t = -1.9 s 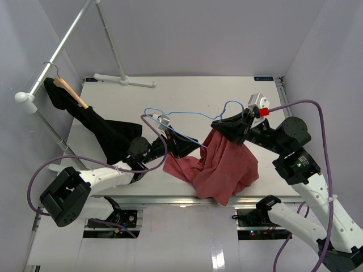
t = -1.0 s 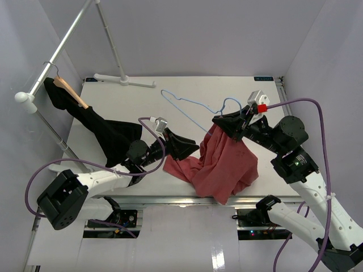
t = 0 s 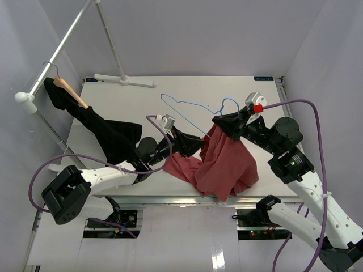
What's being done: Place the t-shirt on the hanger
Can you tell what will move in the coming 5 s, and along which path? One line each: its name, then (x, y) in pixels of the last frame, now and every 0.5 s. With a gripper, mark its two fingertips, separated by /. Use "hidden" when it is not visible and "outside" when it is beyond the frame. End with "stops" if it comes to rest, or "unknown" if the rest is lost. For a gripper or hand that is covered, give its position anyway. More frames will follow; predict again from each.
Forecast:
red t-shirt: (221, 165) (220, 164) (214, 159) (207, 153) (205, 151) (211, 158) (213, 159) (210, 154) (208, 152) (208, 150) (206, 149)
blue wire hanger: (213, 121) (216, 123) (220, 126) (220, 130) (220, 131) (223, 141) (222, 140) (219, 134) (217, 132) (216, 130) (213, 129)
robot's left gripper: (200, 138)/(205, 142) (204, 139)/(204, 139) (180, 108)/(180, 108) (175, 106)/(175, 106) (173, 100)/(173, 100) (146, 79)/(146, 79) (151, 92)/(152, 92) (161, 106)/(166, 106) (175, 108)/(182, 109) (179, 107)/(179, 107) (180, 107)/(180, 107)
robot's right gripper: (213, 117)/(214, 117) (213, 119)/(214, 118) (225, 126)/(225, 125) (227, 132)/(227, 131) (227, 133)/(227, 132) (231, 142)/(232, 141) (226, 138)/(227, 137) (226, 131)/(227, 130) (223, 129)/(224, 129) (221, 128)/(221, 127) (218, 128)/(219, 128)

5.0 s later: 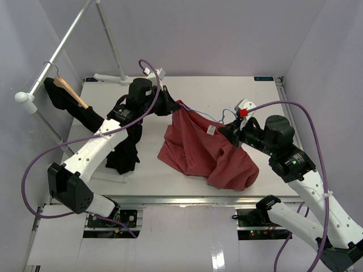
red t-shirt: (206, 149) (204, 148) (204, 150) (207, 156) (211, 164) (212, 167) (211, 166) (204, 165) (202, 165) (201, 160) (199, 156)
blue wire hanger: (213, 129) (211, 128) (210, 129) (210, 138) (214, 148) (212, 149) (207, 149) (203, 148) (203, 146) (201, 138) (199, 133)
robot's left gripper: (180, 107)/(180, 107) (187, 110)/(187, 110) (181, 106)/(189, 110) (162, 110)/(169, 119) (162, 127)/(166, 140) (172, 141)/(172, 144) (178, 144)/(178, 145) (185, 142)/(185, 143) (187, 141)/(187, 141) (184, 136)/(184, 136) (181, 132)/(181, 132)
robot's right gripper: (218, 128)/(219, 128) (215, 126)/(216, 126) (214, 125)/(214, 125) (215, 138)/(216, 138) (218, 147)/(218, 147) (215, 147)/(215, 146) (209, 142)/(209, 142) (203, 141)/(203, 140) (205, 138)/(205, 138) (213, 134)/(218, 127) (222, 127)/(234, 117)

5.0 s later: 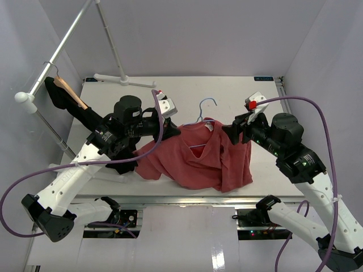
red t-shirt: (199, 156) (191, 146) (188, 143) (188, 142) (190, 142) (192, 143) (192, 143) (186, 151) (188, 152) (194, 151) (201, 148)
blue wire hanger: (199, 133) (192, 123) (191, 120) (190, 119) (189, 120) (190, 125) (193, 129) (192, 132) (194, 133) (199, 133) (205, 127)
robot's left gripper: (180, 131)/(180, 131) (175, 124)/(175, 124) (174, 121)/(174, 121) (174, 120)/(174, 120) (171, 124)/(171, 124) (169, 128)/(169, 128) (171, 134)/(171, 134) (171, 133)/(171, 133) (176, 135)/(176, 135) (179, 129)/(179, 129) (170, 116)/(173, 121)
robot's right gripper: (222, 127)/(234, 118) (220, 142)/(229, 136) (216, 151)/(224, 146) (219, 145)/(221, 144) (243, 117)/(243, 117) (255, 102)/(255, 102) (251, 99)/(251, 99) (235, 105)/(247, 99) (203, 131)/(205, 116) (196, 124)/(196, 123) (206, 119)/(206, 119)

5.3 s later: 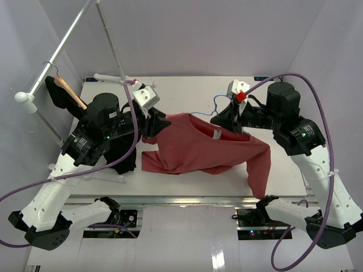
red t-shirt: (206, 147) (207, 143) (208, 141) (208, 140) (210, 139) (211, 140) (211, 149) (209, 155) (206, 158) stops
blue wire hanger: (210, 126) (214, 118) (217, 117) (219, 116) (221, 116) (221, 115) (215, 124) (212, 133) (211, 139) stops
robot's left gripper: (166, 115)/(171, 122) (148, 109)/(159, 118) (142, 117)/(153, 124) (147, 116)/(147, 116) (145, 117)/(145, 117) (140, 118)/(140, 118) (144, 108)/(161, 121) (171, 119)/(175, 131) (177, 133)/(177, 141) (180, 134)/(180, 142) (181, 141)/(181, 141)
robot's right gripper: (210, 120)/(210, 120) (217, 111)/(217, 110) (219, 107)/(219, 107) (221, 109)/(221, 109) (224, 108)/(224, 107) (226, 107)/(226, 107) (219, 116)/(220, 116) (213, 131)/(213, 131) (211, 135)/(211, 135) (208, 135)/(208, 135) (207, 133)/(207, 133)

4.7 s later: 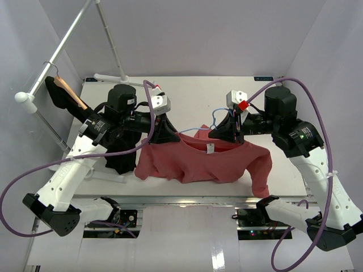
red t-shirt: (204, 159) (204, 161) (200, 161) (186, 151) (164, 135) (149, 126) (140, 124) (129, 118) (121, 111) (120, 115) (120, 115)
blue wire hanger: (209, 139) (207, 139) (203, 135) (181, 120) (145, 102) (121, 88) (110, 79) (100, 69) (87, 64) (88, 73) (87, 73)
robot's left gripper: (181, 136)/(181, 140) (180, 144)/(180, 144) (177, 142)/(177, 142) (163, 122)/(163, 122) (138, 107)/(138, 107) (124, 100)/(124, 100) (118, 90)/(118, 90) (107, 81)/(107, 81) (95, 77)/(95, 77) (99, 84)/(100, 84) (110, 79)/(133, 74)
robot's right gripper: (208, 135)/(208, 134) (205, 133)/(205, 133) (204, 125)/(211, 109) (218, 119)/(234, 104) (216, 120)/(232, 106) (214, 119)/(229, 105) (212, 118)/(227, 105) (212, 119)/(227, 105) (213, 119)/(229, 105) (213, 123)/(228, 108) (213, 126)/(227, 111)

